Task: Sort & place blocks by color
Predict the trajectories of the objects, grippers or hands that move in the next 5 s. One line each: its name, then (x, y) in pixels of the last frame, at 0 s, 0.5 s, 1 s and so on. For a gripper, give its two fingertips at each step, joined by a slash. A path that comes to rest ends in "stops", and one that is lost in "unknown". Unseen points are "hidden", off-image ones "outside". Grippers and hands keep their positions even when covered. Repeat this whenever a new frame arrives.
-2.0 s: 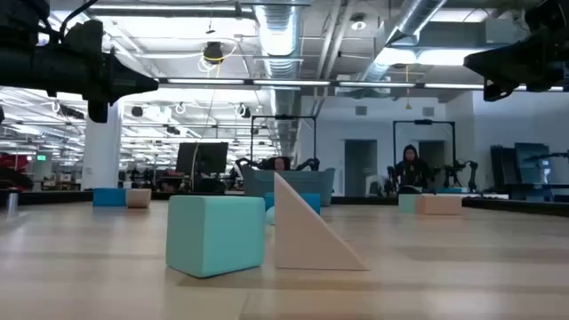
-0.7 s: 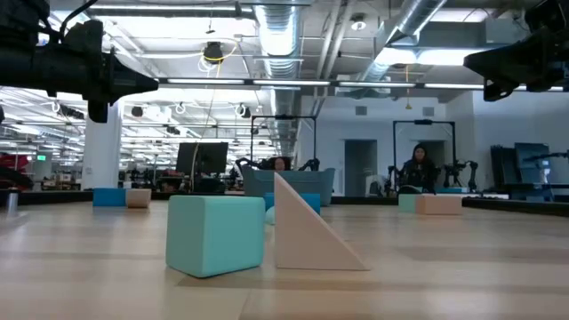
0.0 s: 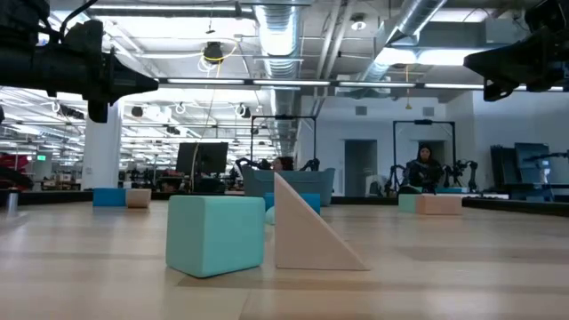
robot's left gripper: (158, 88)/(158, 87) (147, 93)/(147, 93) (147, 97)/(148, 95) (152, 93)/(152, 92) (163, 109)/(163, 108) (154, 124)/(159, 118) (161, 64)/(165, 53) (191, 62)/(196, 54) (197, 66)/(201, 56) (213, 75)/(215, 65) (226, 45)/(230, 35)
robot's right gripper: (464, 67)/(464, 67) (464, 67)/(464, 67) (458, 70)/(458, 71) (447, 71)/(447, 72) (439, 92)/(439, 92) (434, 102)/(436, 110) (424, 117)/(431, 132) (399, 84)/(408, 91) (380, 91)/(386, 95) (403, 87)/(413, 91) (408, 101)/(426, 107)

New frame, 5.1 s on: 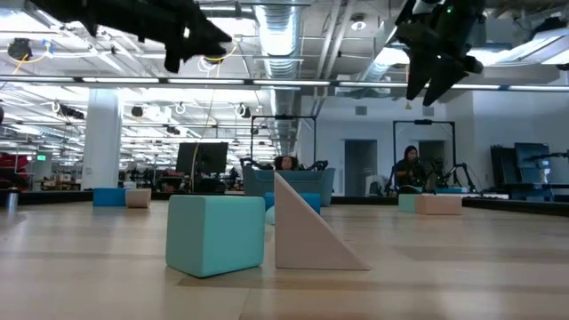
robot's left gripper: (228, 57)/(234, 47) (230, 91)/(240, 77) (254, 104)/(263, 86) (241, 115)/(252, 100) (246, 102)/(252, 89) (251, 90)/(256, 72) (226, 83)/(231, 66) (207, 122)/(222, 111) (122, 181)/(153, 173) (164, 167)/(192, 149) (220, 126)/(237, 106)
robot's right gripper: (407, 97)/(425, 104) (430, 119)/(445, 124) (448, 140)/(459, 145) (383, 114)/(398, 128) (392, 115)/(412, 125) (415, 115)/(430, 123) (387, 90)/(403, 103) (443, 135)/(456, 136) (475, 124)/(487, 131) (457, 112)/(468, 116) (400, 55)/(409, 76)

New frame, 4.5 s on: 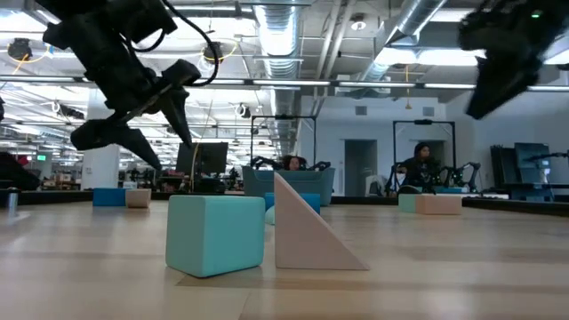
blue rectangular block: (110, 197) (110, 197) (110, 197) (110, 197) (110, 197) (130, 192) (207, 133) (277, 57) (295, 31) (299, 34) (296, 99)
robot's left gripper: (164, 167)/(192, 149) (220, 126)/(237, 106) (234, 106)/(244, 96) (134, 164)/(148, 165) (98, 190)/(105, 193) (110, 199)/(112, 202) (211, 139)/(218, 138) (289, 57)/(296, 52) (301, 31)/(307, 23) (301, 49)/(307, 41) (295, 112)/(301, 108)
robot's right gripper: (457, 112)/(468, 116) (400, 55)/(409, 76) (417, 139)/(439, 149) (396, 142)/(418, 155) (383, 136)/(404, 151) (398, 141)/(418, 156) (414, 128)/(428, 141) (395, 66)/(401, 91) outside/(366, 28) outside/(359, 11) (366, 12)/(375, 41)

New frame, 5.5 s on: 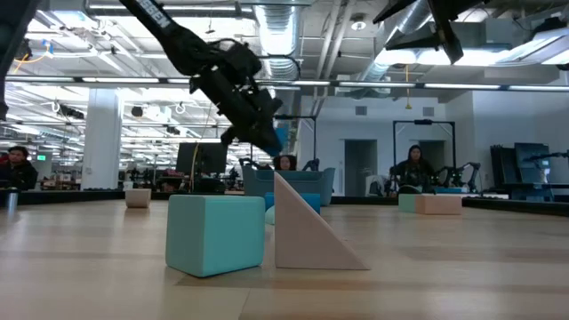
small blue block: hidden hidden hidden hidden hidden hidden hidden hidden (378, 152) (346, 100) (314, 76)
robot's left gripper: (274, 152)/(279, 150) (276, 166)/(283, 165) (273, 140)/(285, 138) (271, 87)/(282, 80) (260, 69)/(271, 53) (264, 91)/(277, 72) (276, 91)/(287, 71) (271, 103)/(281, 86) (278, 94)/(289, 81) (293, 62)/(302, 49) (294, 64)/(298, 53)
robot's right gripper: (373, 22)/(386, 48) (380, 43)/(396, 67) (383, 52)/(399, 73) (386, 61)/(397, 81) (380, 78)/(387, 98) (401, 139)/(415, 150) (420, 192)/(438, 198) (414, 207)/(425, 211) (393, 167)/(395, 169) (348, 90)/(349, 92) (320, 74)/(320, 77)

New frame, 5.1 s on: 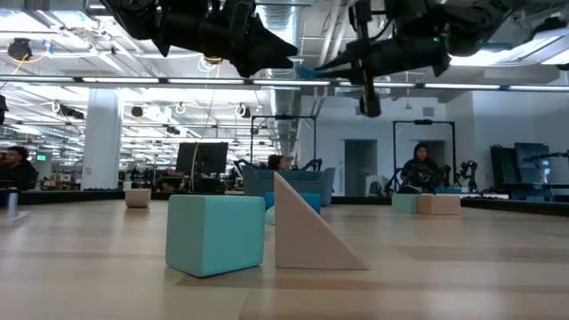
small blue block: (309, 73) (291, 66) (288, 65) (283, 91) (272, 154) hidden hidden hidden hidden hidden hidden
blue cylinder block: (293, 204) (293, 204) (293, 204) (293, 204) (293, 204) (293, 204) (293, 204) (293, 204) (293, 204) (294, 197) (299, 161)
robot's left gripper: (293, 65)/(297, 54) (289, 72)/(293, 65) (290, 66)/(293, 62) (285, 75)/(288, 73) (266, 158)/(272, 157) (264, 176)/(270, 177) (267, 126)/(274, 125) (265, 115)/(270, 108) (261, 109)/(269, 95) (231, 126)/(242, 108) (233, 130)/(244, 116)
robot's right gripper: (314, 70)/(315, 73) (293, 62)/(294, 64) (296, 61)/(296, 64) (297, 64)/(297, 67) (312, 104)/(316, 112) (309, 102)/(313, 111) (321, 91)/(325, 100) (326, 131)/(326, 149) (315, 199)/(316, 211) (299, 217)/(304, 226) (299, 182)/(304, 189)

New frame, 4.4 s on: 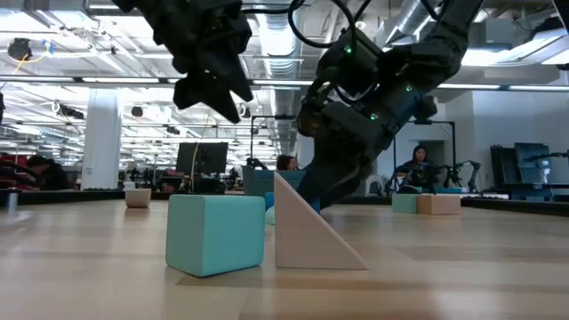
blue cylinder block: (293, 204) (298, 169) (303, 133) (304, 103) (298, 83) (293, 62) (278, 96) (265, 136) (264, 157) hidden hidden
robot's left gripper: (238, 122)/(249, 104) (231, 128)/(241, 114) (262, 114)/(272, 96) (279, 99)/(291, 71) (292, 78)/(301, 50) (292, 74)/(298, 55) (279, 97)/(283, 88) (260, 148)/(266, 144) (258, 156)/(271, 149) (252, 127)/(265, 121) (237, 105)/(250, 98)
robot's right gripper: (298, 215)/(303, 225) (301, 201)/(305, 207) (303, 129)/(309, 135) (299, 90)/(304, 94) (295, 76)/(300, 78) (292, 65)/(297, 67) (309, 93)/(319, 97) (342, 120)/(356, 127) (340, 112)/(354, 122) (339, 108)/(348, 122) (325, 116)/(331, 127)

